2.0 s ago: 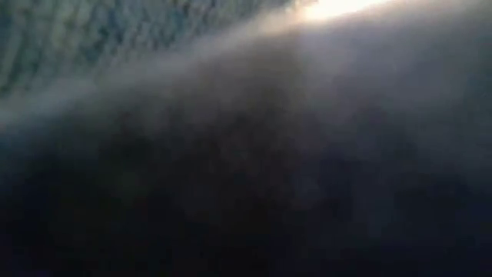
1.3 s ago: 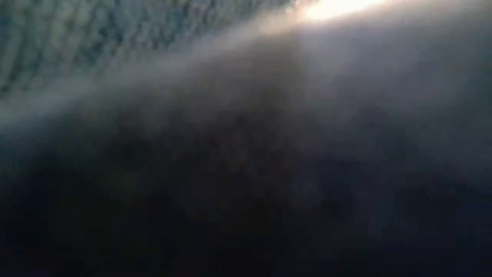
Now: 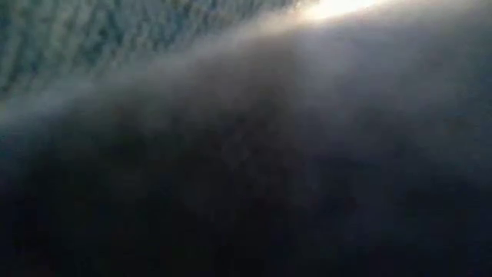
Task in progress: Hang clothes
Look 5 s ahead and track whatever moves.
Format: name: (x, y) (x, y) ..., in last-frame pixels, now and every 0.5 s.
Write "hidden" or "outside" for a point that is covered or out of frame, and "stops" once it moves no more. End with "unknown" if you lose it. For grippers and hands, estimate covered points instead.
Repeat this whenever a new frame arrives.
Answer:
grey knitted garment: (94, 35) (94, 35) (88, 37) (146, 42) (165, 46) (165, 46) (165, 45) (171, 42) (184, 35) (192, 33) (195, 35)

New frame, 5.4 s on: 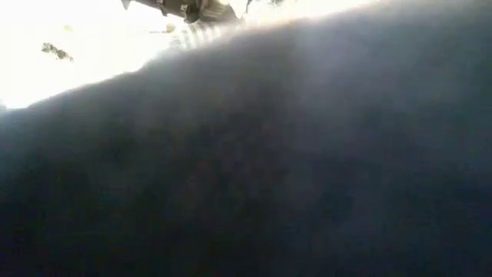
grey knitted garment: (196, 37) (177, 38) (158, 38) (163, 31) (183, 21) (191, 19) stops

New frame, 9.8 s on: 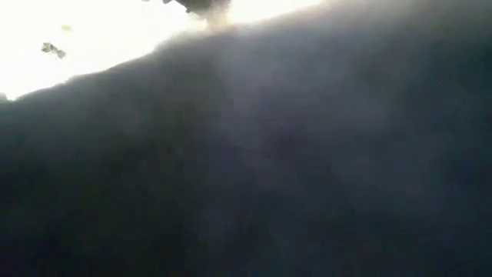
dark plaid garment: (257, 153) (257, 153) (257, 153) (257, 153) (257, 153) (257, 153) (257, 153) (257, 153) (252, 152) (246, 138) (246, 138)

